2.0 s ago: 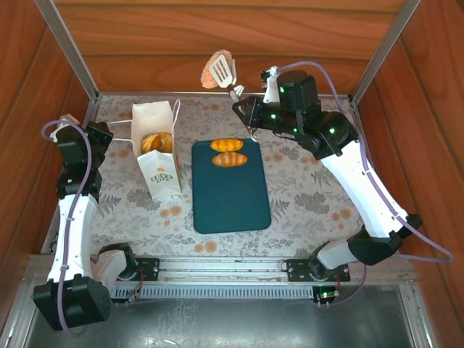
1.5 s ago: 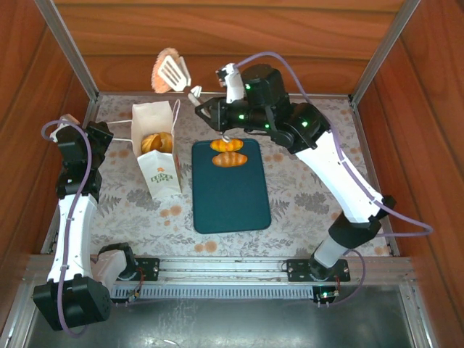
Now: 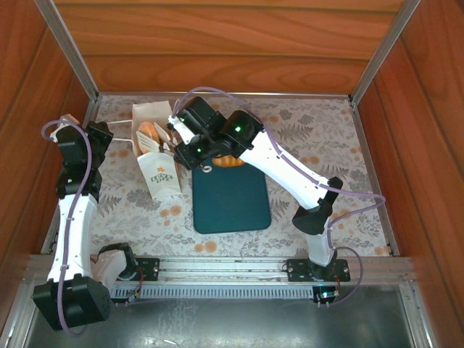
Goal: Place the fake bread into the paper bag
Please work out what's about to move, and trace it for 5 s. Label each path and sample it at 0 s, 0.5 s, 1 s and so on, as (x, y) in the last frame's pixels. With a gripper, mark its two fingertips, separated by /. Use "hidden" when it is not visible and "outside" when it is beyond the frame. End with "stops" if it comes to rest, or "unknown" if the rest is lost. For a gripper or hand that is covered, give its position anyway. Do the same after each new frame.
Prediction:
round pinkish bread: (149, 135) (156, 142) (162, 147) stops
metal tongs with white slotted tips: (170, 150) (172, 137) (183, 124) (231, 114) (243, 132) (251, 148) (254, 155) (256, 163) (257, 169) (256, 171) (245, 162)
robot's right gripper: (177, 160)/(186, 153) (176, 154)/(186, 147) (188, 134)/(199, 128) (234, 125)/(245, 122) (251, 151)/(259, 151) (250, 158)/(257, 159) (254, 164)/(260, 165) (253, 171)/(259, 172) (253, 177)/(259, 179) (257, 181)/(263, 183) (244, 170)/(253, 169)

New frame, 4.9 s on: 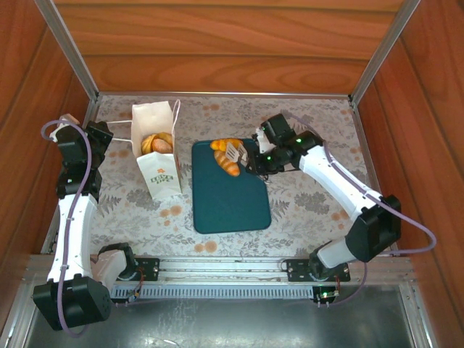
long brown bread loaf: (227, 163) (227, 163) (227, 163) (226, 163) (220, 162) (213, 123) (194, 72) (147, 93) (144, 117) (148, 130) (153, 144)
metal tongs with white slotted tips: (246, 161) (242, 165) (239, 168) (239, 170) (236, 168) (232, 136) (220, 93) (176, 109) (170, 128) (171, 136) (173, 144)
robot's right gripper: (247, 170)/(255, 170) (244, 174)/(254, 171) (240, 178)/(250, 174) (241, 179)/(248, 177) (240, 177)/(246, 175) (235, 147)/(241, 146) (225, 111)/(231, 110) (185, 127)/(191, 124) (179, 142)/(185, 138) (180, 152)/(189, 147) (179, 155)/(190, 149)

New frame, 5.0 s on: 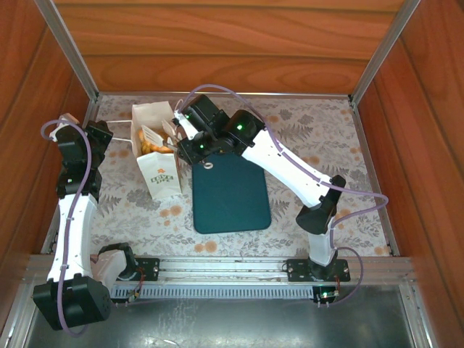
metal tongs with white slotted tips: (173, 144) (198, 137) (223, 129) (249, 122) (249, 130) (249, 139) (249, 148) (247, 148) (245, 147) (247, 150) (247, 156)
robot's right gripper: (179, 155)/(190, 149) (178, 151)/(188, 145) (214, 123)/(226, 117) (249, 135)/(259, 133) (248, 143)/(256, 144) (248, 149)/(255, 150) (247, 157)/(253, 158) (246, 158)/(252, 160) (247, 160)/(254, 161) stops

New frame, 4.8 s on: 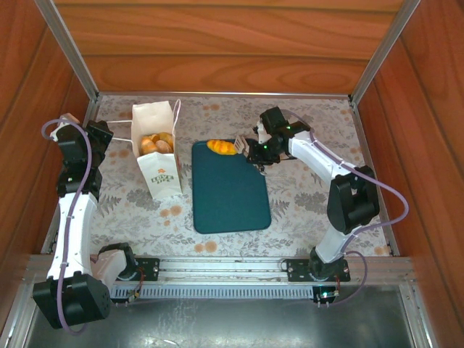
yellow striped croissant: (223, 147) (220, 150) (218, 152) (218, 152) (218, 152) (218, 152) (218, 152) (213, 131) (202, 92) (179, 87) (144, 113)
metal tongs with white slotted tips: (249, 152) (245, 160) (242, 160) (239, 155) (235, 156) (232, 158) (232, 159) (229, 142) (223, 112) (203, 108) (171, 129)
robot's right gripper: (248, 161)/(254, 161) (245, 167)/(250, 168) (242, 171)/(247, 173) (239, 160)/(248, 160) (238, 166)/(247, 163) (235, 168)/(244, 165) (236, 169)/(242, 166) (236, 161)/(242, 160) (234, 125)/(239, 124) (204, 115)/(210, 112) (180, 144)/(185, 140)

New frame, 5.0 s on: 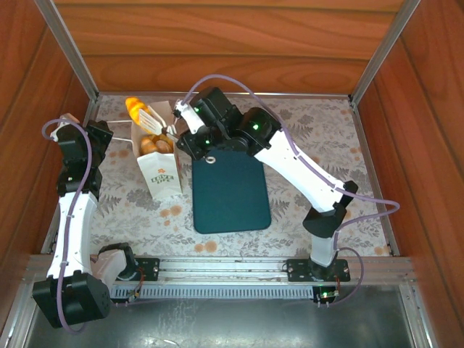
yellow striped croissant: (142, 115) (157, 130) (163, 136) stops
metal tongs with white slotted tips: (169, 130) (170, 137) (186, 134) (213, 123) (240, 113) (275, 124) (291, 147) (286, 163) (282, 171) stops
robot's left gripper: (103, 122)/(103, 122) (103, 122)/(103, 122) (103, 122)/(103, 122) (104, 114)/(105, 111) (106, 110)/(119, 93) (88, 106)/(105, 88) (57, 152)/(69, 125) (80, 164)/(94, 140) (93, 166)/(109, 145) (96, 165)/(116, 146) (97, 164)/(122, 150)
robot's right gripper: (180, 145)/(186, 140) (181, 150)/(191, 143) (182, 150)/(190, 144) (190, 130)/(199, 125) (227, 122)/(236, 119) (277, 136)/(286, 136) (290, 158)/(297, 160) (280, 173)/(287, 175) (275, 181)/(287, 184) (270, 173)/(293, 181) (284, 142)/(308, 151)

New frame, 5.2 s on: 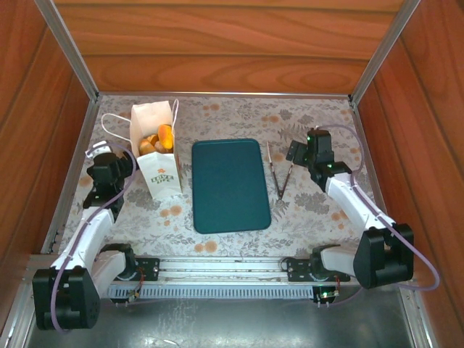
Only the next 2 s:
long brown bread loaf: (148, 149) (148, 149) (149, 142) stops
white paper bag: (156, 150) (156, 150) (158, 144) stops
robot's left gripper: (101, 162)/(127, 151) (108, 166)/(134, 160) (113, 158)/(139, 154) (115, 155)/(140, 151) (115, 153)/(141, 150)
robot's right gripper: (293, 147)/(318, 154) (304, 152)/(329, 158) (299, 157)/(323, 161) (297, 151)/(320, 154) (296, 152)/(320, 154)

